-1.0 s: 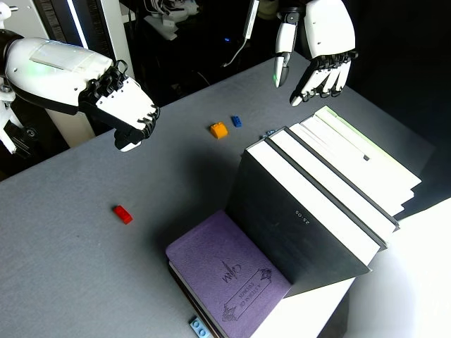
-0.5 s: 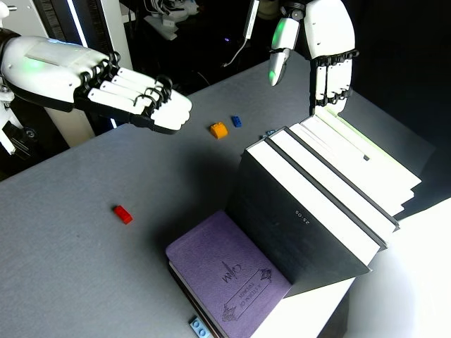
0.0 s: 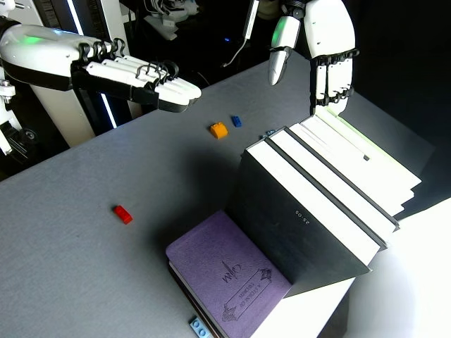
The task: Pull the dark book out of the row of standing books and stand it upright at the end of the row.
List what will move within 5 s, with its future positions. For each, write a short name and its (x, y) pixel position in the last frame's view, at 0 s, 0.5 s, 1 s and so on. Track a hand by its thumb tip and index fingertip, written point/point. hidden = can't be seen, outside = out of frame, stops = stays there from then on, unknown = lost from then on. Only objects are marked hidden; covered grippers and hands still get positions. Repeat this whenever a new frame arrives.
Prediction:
dark hardcover book: (304, 207) (304, 207) (304, 207) (304, 207) (304, 207) (304, 206) (298, 198) (284, 184) (273, 171) (266, 163) (253, 178)
left robot hand: (123, 88)/(193, 99) (163, 83)/(225, 123) (204, 86)/(256, 121) (235, 80)/(286, 112) (254, 91)/(305, 128) (249, 101)/(298, 141) (230, 92)/(280, 130) (206, 86)/(256, 118) (193, 83)/(238, 110) (186, 83)/(229, 107) (166, 108)/(196, 137)

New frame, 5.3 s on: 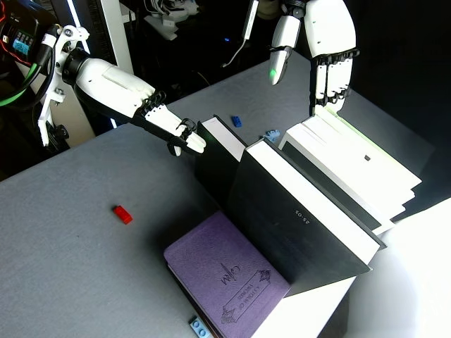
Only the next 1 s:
left robot hand: (154, 123)/(176, 155) (135, 128)/(163, 161) (116, 133)/(149, 166)
right robot hand: (273, 84)/(316, 118) (274, 85)/(311, 117) (274, 86)/(306, 116)

